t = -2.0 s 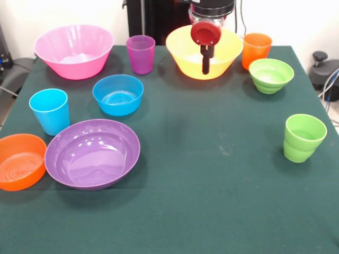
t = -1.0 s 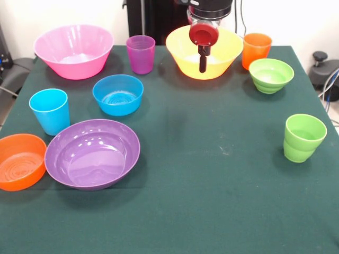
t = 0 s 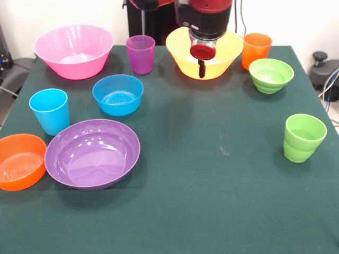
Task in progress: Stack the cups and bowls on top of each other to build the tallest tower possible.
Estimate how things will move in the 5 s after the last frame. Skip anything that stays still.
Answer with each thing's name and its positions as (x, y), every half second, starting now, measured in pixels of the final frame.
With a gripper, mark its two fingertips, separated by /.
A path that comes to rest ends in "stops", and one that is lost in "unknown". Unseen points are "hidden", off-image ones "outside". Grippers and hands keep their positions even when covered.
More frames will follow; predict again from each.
large yellow bowl: (204, 52) (204, 52) (204, 52) (204, 52) (204, 51) (203, 50) (203, 50) (202, 46) (201, 46) (198, 45) (194, 49)
gripper: (207, 58)/(204, 71) (209, 55)/(207, 68) (209, 54)/(207, 68) (202, 56)/(201, 69) (197, 56)/(195, 68) (196, 56)/(193, 69) (193, 55)/(191, 68) (191, 61)/(191, 61) (192, 61)/(192, 61) (187, 60)/(187, 60) (180, 59)/(180, 59)

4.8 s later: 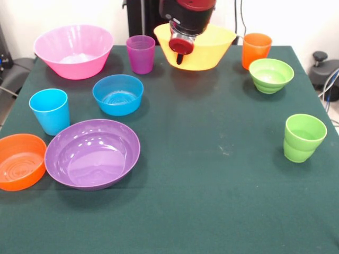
large yellow bowl: (195, 46) (193, 55) (192, 66) (192, 81) (192, 98) (197, 111) (210, 113) (223, 109) (228, 109) (225, 110) (224, 111)
gripper: (182, 58)/(182, 58) (175, 66)/(175, 66) (173, 78)/(173, 78) (171, 90)/(171, 90) (166, 110)/(166, 110) (172, 125)/(172, 125) (191, 131)/(191, 131) (218, 131)/(218, 131) (223, 133)/(223, 133) (209, 133)/(209, 133) (207, 134)/(207, 134)

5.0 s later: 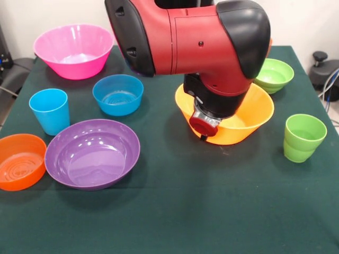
gripper: (207, 134)/(207, 134) (209, 135)/(209, 135) (208, 128)/(201, 140) (202, 127)/(193, 141) (198, 122)/(189, 135) (199, 94)/(188, 108) (179, 53)/(166, 65) (144, 46)/(130, 58) (118, 44)/(102, 56) (95, 45)/(80, 57) (83, 63)/(70, 76)

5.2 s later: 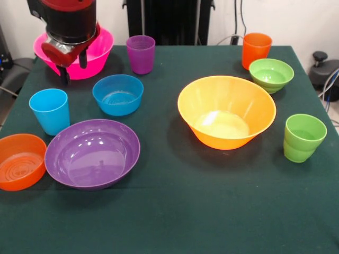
gripper: (84, 67)/(71, 80) (89, 70)/(79, 84) (89, 68)/(82, 83) (85, 65)/(80, 78) (91, 59)/(87, 72) (85, 47)/(81, 59) (69, 42)/(65, 52) (79, 51)/(76, 61) (82, 53)/(80, 63) (82, 53)/(79, 63) (79, 51)/(76, 62)

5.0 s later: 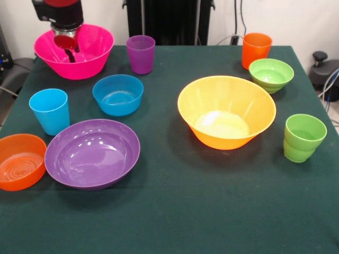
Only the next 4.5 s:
gripper: (78, 51)/(75, 61) (74, 42)/(69, 53) (82, 41)/(78, 52) (84, 45)/(82, 56) (86, 50)/(84, 61) (91, 53)/(90, 64) (95, 58)/(95, 69) (97, 63)/(98, 75) (96, 64)/(97, 75) (95, 64)/(96, 73)

